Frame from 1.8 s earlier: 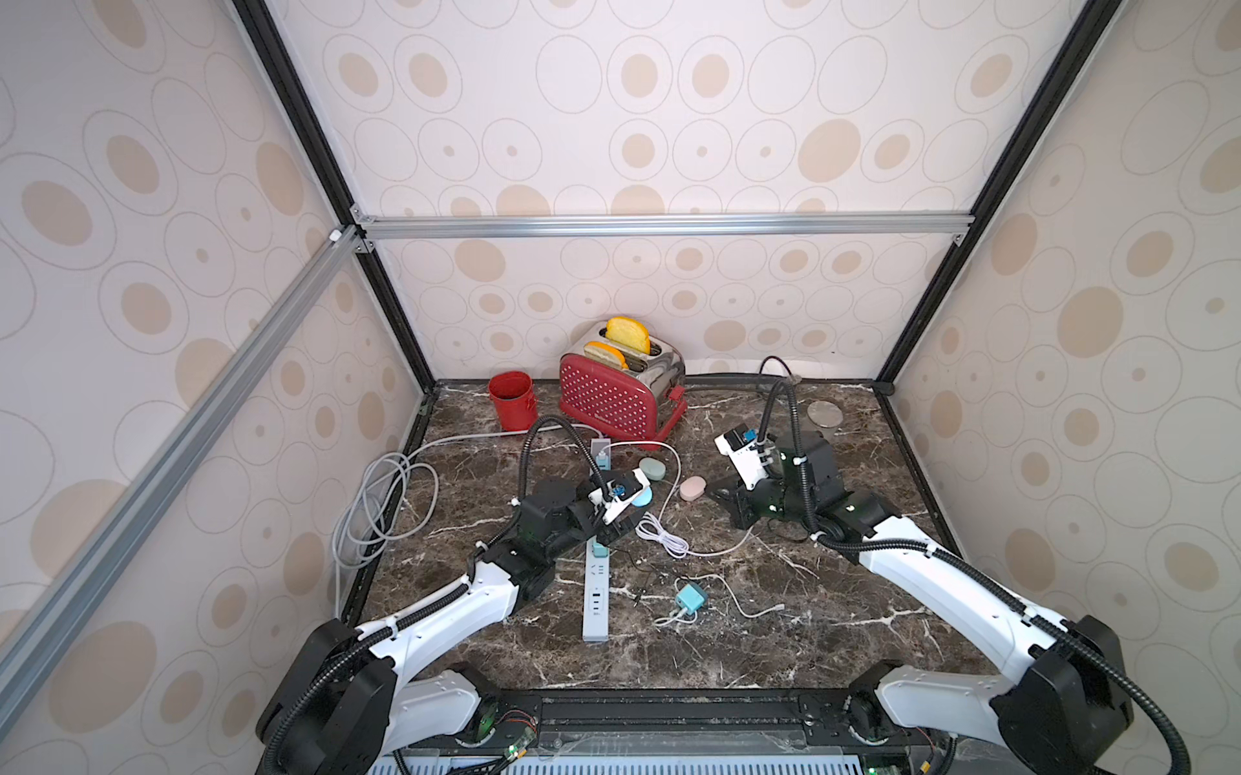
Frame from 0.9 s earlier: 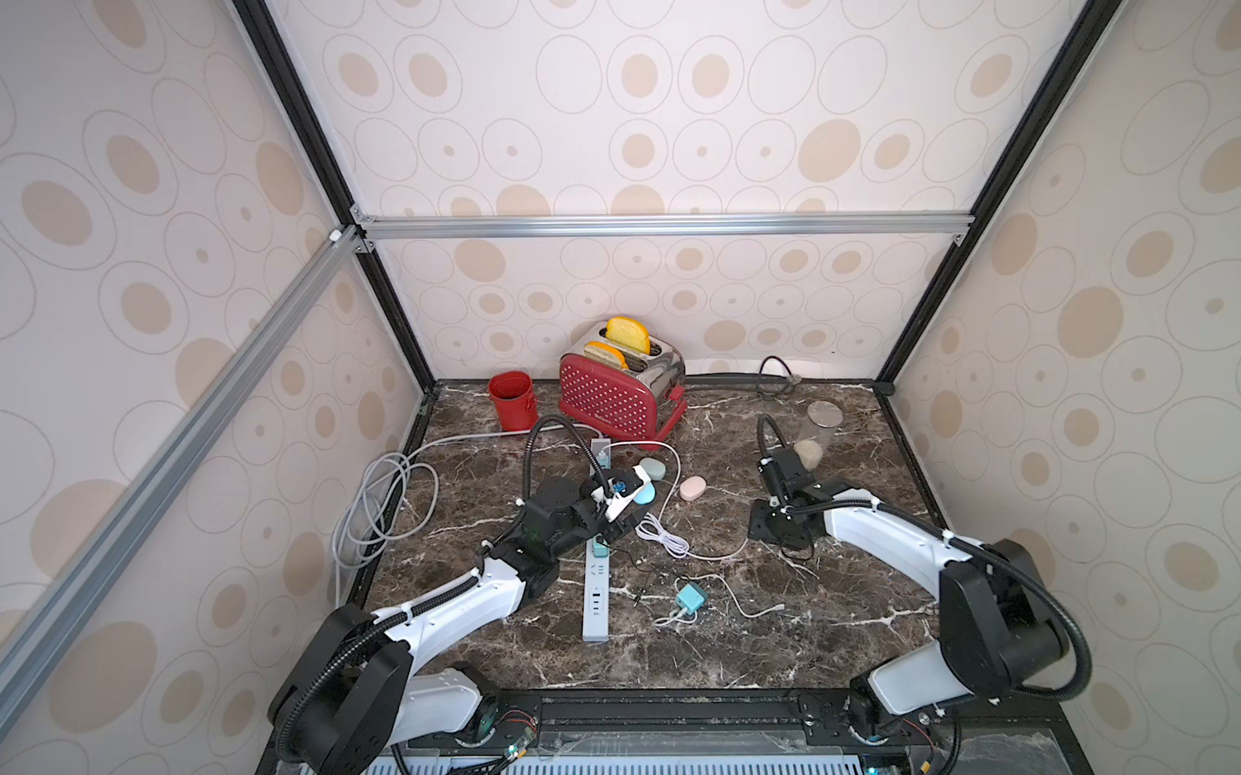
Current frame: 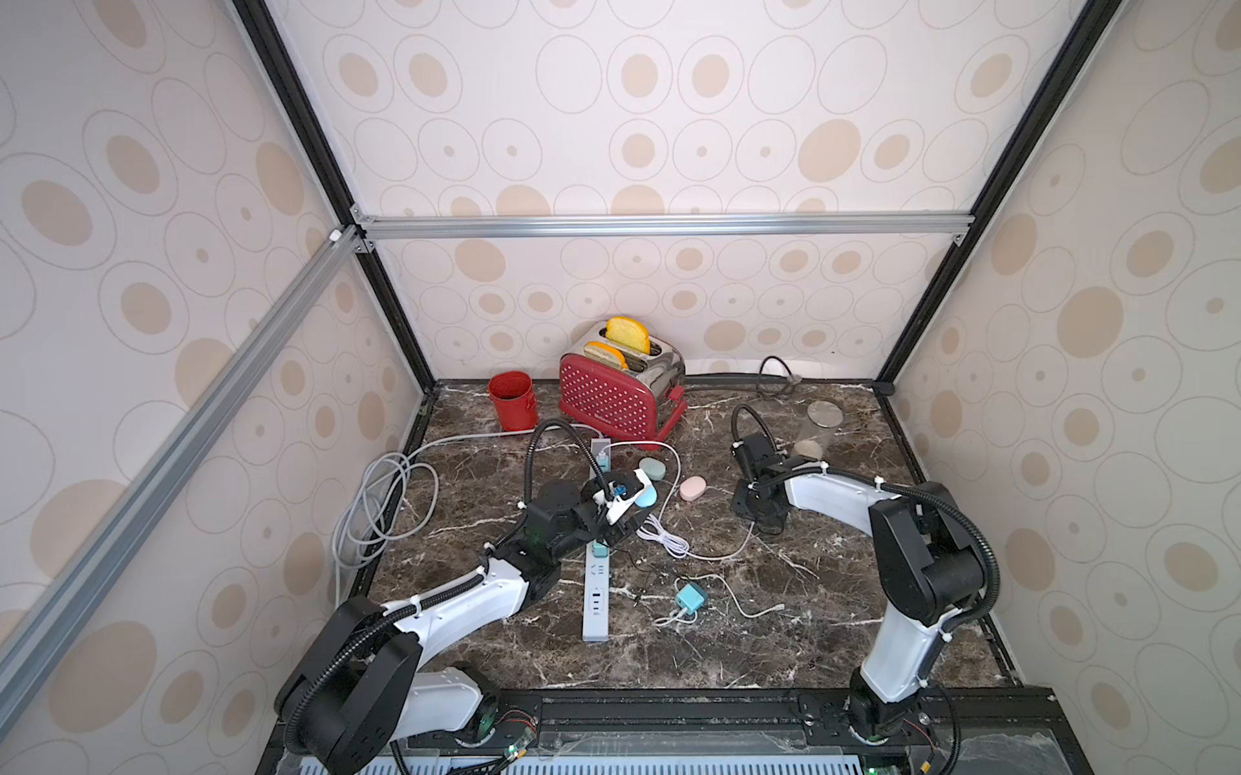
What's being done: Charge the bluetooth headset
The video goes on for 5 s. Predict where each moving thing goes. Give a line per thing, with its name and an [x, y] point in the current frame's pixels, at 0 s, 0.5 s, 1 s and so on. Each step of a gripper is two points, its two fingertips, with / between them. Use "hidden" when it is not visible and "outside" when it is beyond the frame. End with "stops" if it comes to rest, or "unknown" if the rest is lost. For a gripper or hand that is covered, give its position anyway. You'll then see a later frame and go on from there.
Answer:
white charging cable: [667, 535] [667, 535] [667, 535] [667, 533] [668, 528] [671, 516] [674, 504] [677, 494] stops
robot's left gripper: [638, 476]/[657, 504] [638, 476]/[657, 504] [638, 476]/[657, 503] [639, 471]/[658, 498] [638, 467]/[657, 495] [636, 469]/[655, 498] [643, 481]/[656, 513] [653, 462]/[662, 496] [656, 465]/[662, 499] [648, 456]/[656, 491] [642, 451]/[650, 487]
robot's right gripper: [745, 510]/[759, 515] [749, 516]/[761, 520] [756, 516]/[761, 518] [755, 516]/[757, 517] [721, 485]/[723, 483] [693, 493]/[693, 490] [683, 485]/[683, 483] [677, 473]/[677, 471] [677, 471]/[677, 469] [684, 464]/[684, 463] [681, 475]/[681, 474]

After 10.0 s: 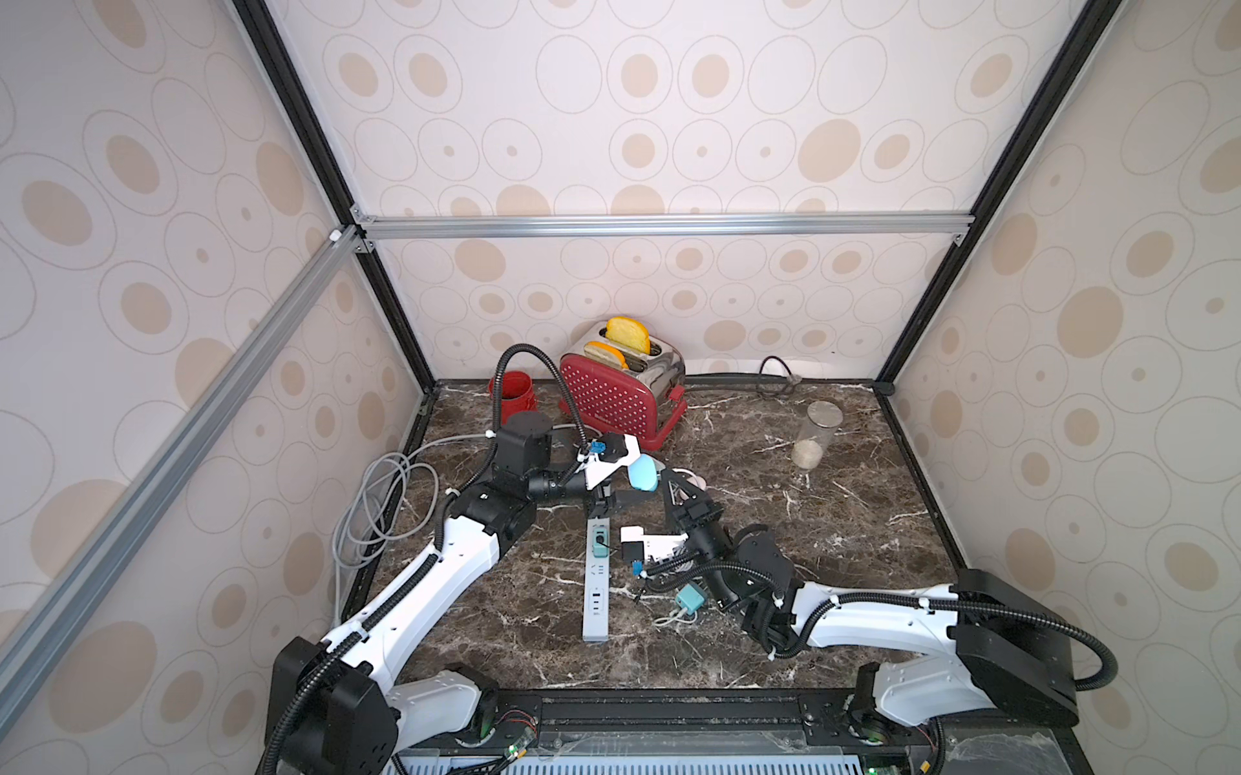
blue earbud case: [642, 473] [646, 473] [648, 468] [615, 464] [557, 460] hidden hidden hidden [514, 504] hidden hidden
white charging cable: [673, 492] [673, 492] [673, 492] [662, 497] [644, 506] [629, 503] stops
robot's left gripper: [648, 458]/[656, 493] [651, 459]/[660, 493] [653, 456]/[662, 490] [641, 447]/[652, 478] [563, 445]/[586, 465] [499, 473]/[526, 478] [504, 484]/[531, 489] [502, 487]/[539, 496] [488, 443]/[532, 446] [534, 475]/[574, 478] [539, 491]/[576, 491]
robot's right gripper: [663, 473]/[663, 472] [662, 474]/[663, 473] [665, 473]/[666, 469] [704, 486]/[720, 460] [749, 477]/[779, 455] [750, 473]/[781, 457] [745, 474]/[776, 459] [749, 471]/[781, 458] [747, 494]/[776, 482] [724, 519]/[746, 519] [699, 488]/[725, 499]

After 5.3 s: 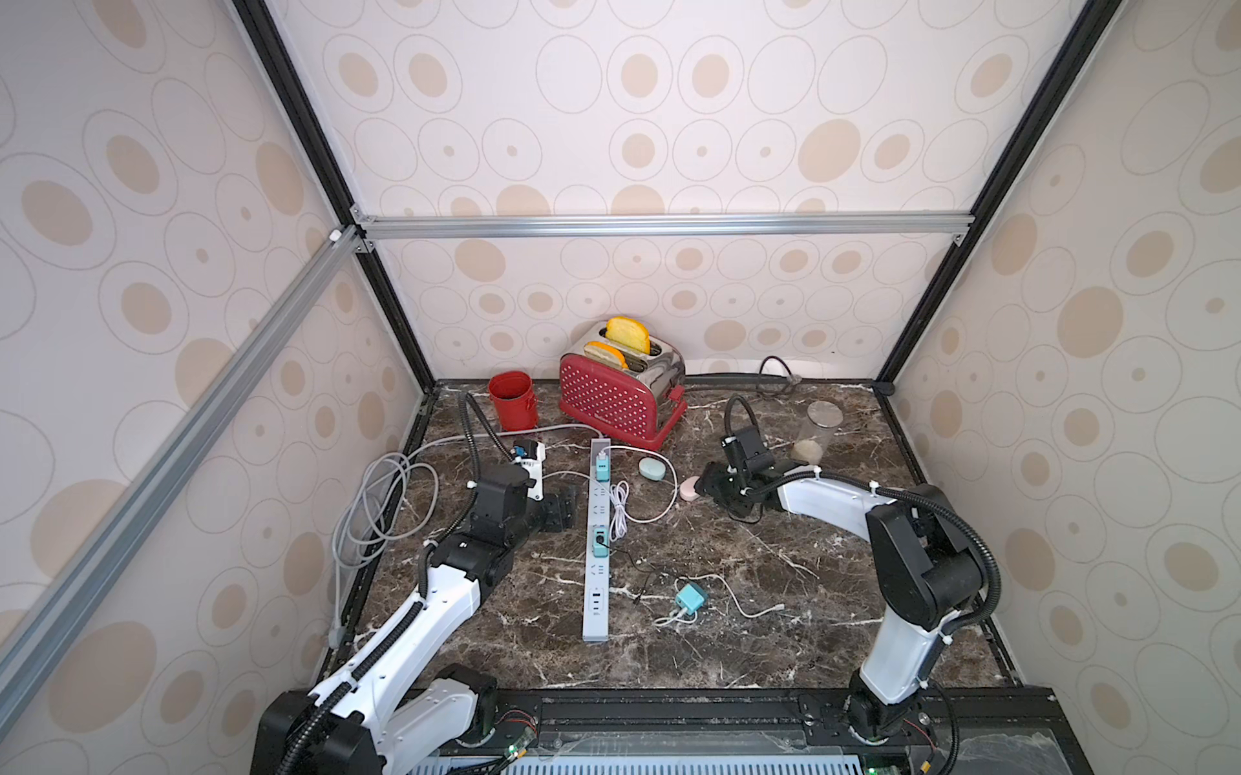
black charging cable: [642, 595] [642, 595] [642, 595] [642, 595] [641, 589] [638, 570] [637, 550] [636, 531] stops
robot's left gripper: [542, 489]/[579, 489] [551, 492]/[587, 494] [556, 503]/[589, 506] [555, 509]/[588, 513] [559, 513]/[593, 517] [594, 501]/[617, 519] [608, 511]/[629, 534] [600, 531]/[630, 549] [605, 537]/[632, 543] [624, 540]/[643, 544] [636, 537]/[640, 538]
robot's right gripper: [696, 485]/[722, 500] [712, 489]/[733, 500] [733, 525]/[754, 527] [710, 583]/[721, 574] [683, 586]/[694, 567] [667, 527]/[668, 525] [653, 494]/[653, 493] stops

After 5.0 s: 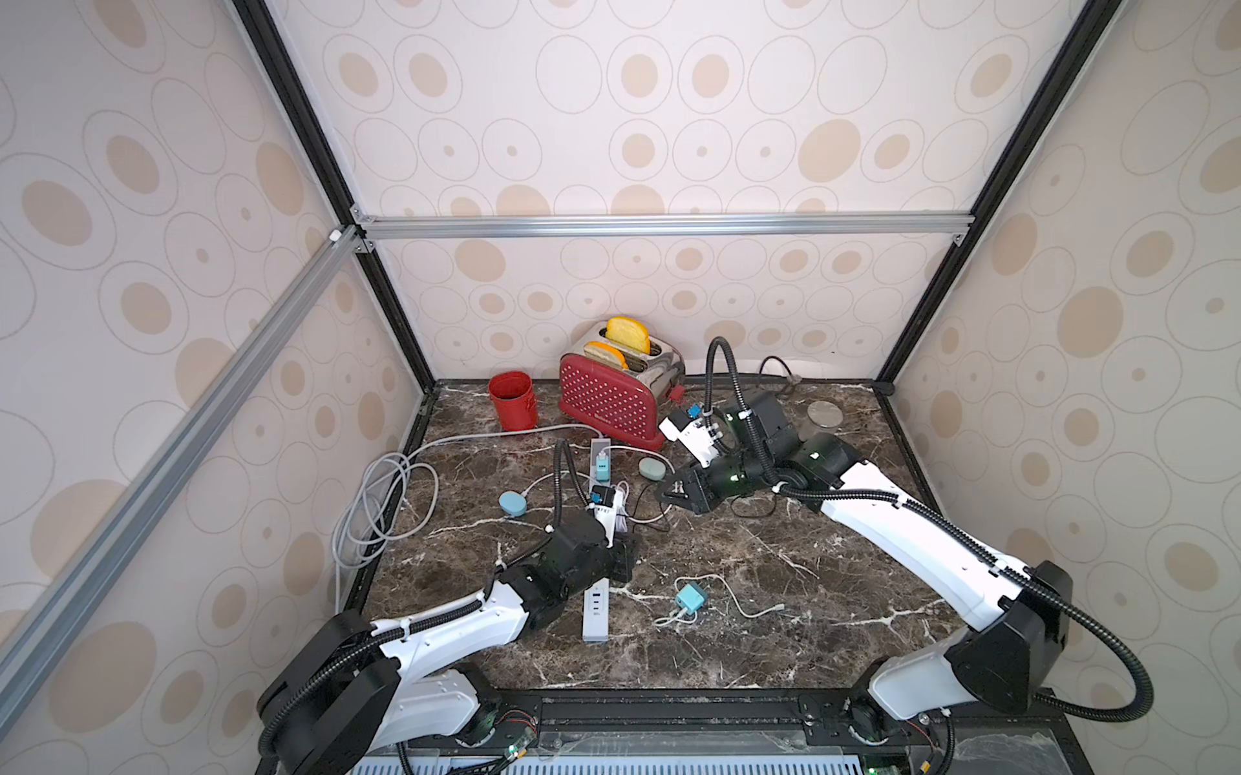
robot's left gripper: [636, 537]/[640, 538] [648, 507]/[649, 507] [665, 486]/[666, 486] [671, 482]/[672, 482] [674, 484]/[674, 484] [665, 482]/[679, 486] [580, 462]/[616, 478] [617, 447]/[648, 482] [652, 419]/[673, 449] [673, 435]/[684, 459] [657, 424]/[670, 447]
robot's right gripper: [657, 495]/[661, 492] [697, 536]/[709, 526] [676, 519]/[683, 513] [676, 505]/[681, 501] [676, 509]/[677, 505] [675, 505]/[675, 504] [682, 478]/[683, 476] [689, 480]/[690, 478] [688, 462]/[689, 459] stops

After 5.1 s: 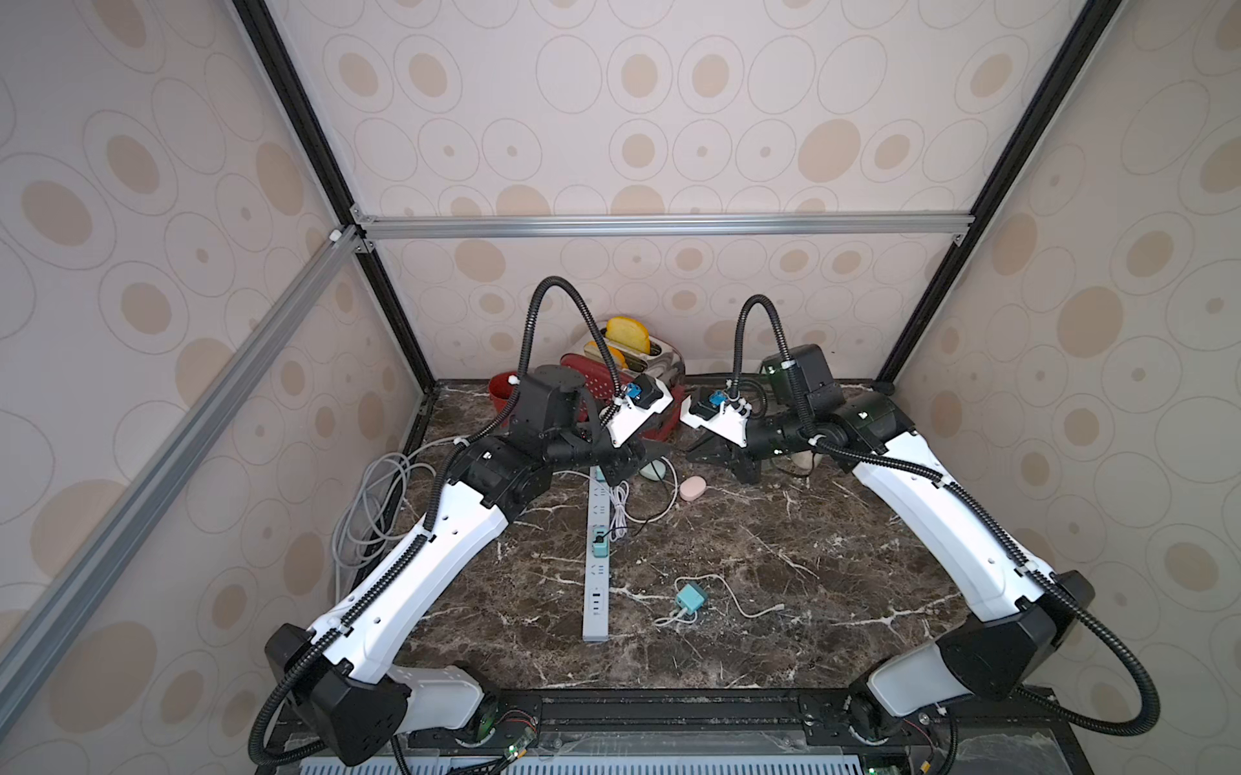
pink earbud case: [692, 488] [692, 488] [692, 488] [692, 488] [692, 488] [692, 488] [692, 488] [690, 488] [689, 484] [683, 463] [679, 446]
robot's left gripper: [656, 423]/[669, 446] [670, 439]/[678, 455] [678, 451]/[679, 452] [623, 444]/[624, 445] [593, 455]/[594, 456] [583, 459]/[585, 459] [576, 460]/[577, 461] [576, 461]/[577, 462] [575, 461]/[576, 462] [599, 463]/[600, 464] [617, 447]/[617, 447]
robot's right gripper: [688, 457]/[689, 454] [685, 458]/[685, 455] [683, 458]/[684, 454] [716, 474]/[734, 459] [701, 493]/[726, 500] [681, 473]/[703, 491] [684, 476]/[704, 495] [680, 477]/[701, 494] [684, 480]/[699, 490] [685, 442]/[701, 441] [673, 451]/[684, 443]

